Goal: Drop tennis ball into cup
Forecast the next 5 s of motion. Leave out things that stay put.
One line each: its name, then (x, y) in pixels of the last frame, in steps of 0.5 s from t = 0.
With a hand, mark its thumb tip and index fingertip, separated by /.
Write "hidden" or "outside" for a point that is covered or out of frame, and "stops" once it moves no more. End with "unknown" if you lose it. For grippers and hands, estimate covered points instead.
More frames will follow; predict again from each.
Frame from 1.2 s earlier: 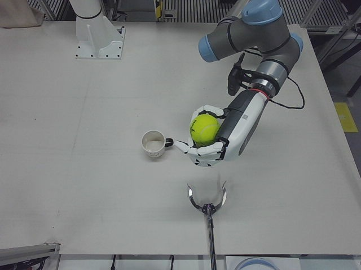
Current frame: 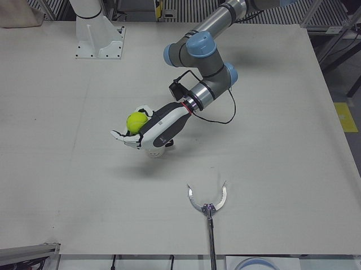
yellow tennis ball: (138, 123) (141, 125) (141, 126) (139, 125) (139, 124) (138, 124) (141, 126) (145, 132) (150, 137) (153, 143) (155, 146)
robot hand: (135, 113)/(111, 132) (137, 116)/(116, 135) (135, 117)/(120, 136) (131, 117)/(122, 137) (130, 115)/(120, 147) (130, 114)/(118, 157) (129, 115)/(118, 162) (130, 117)/(119, 164) (131, 120)/(121, 166) (149, 120)/(145, 169) (165, 119)/(166, 171)

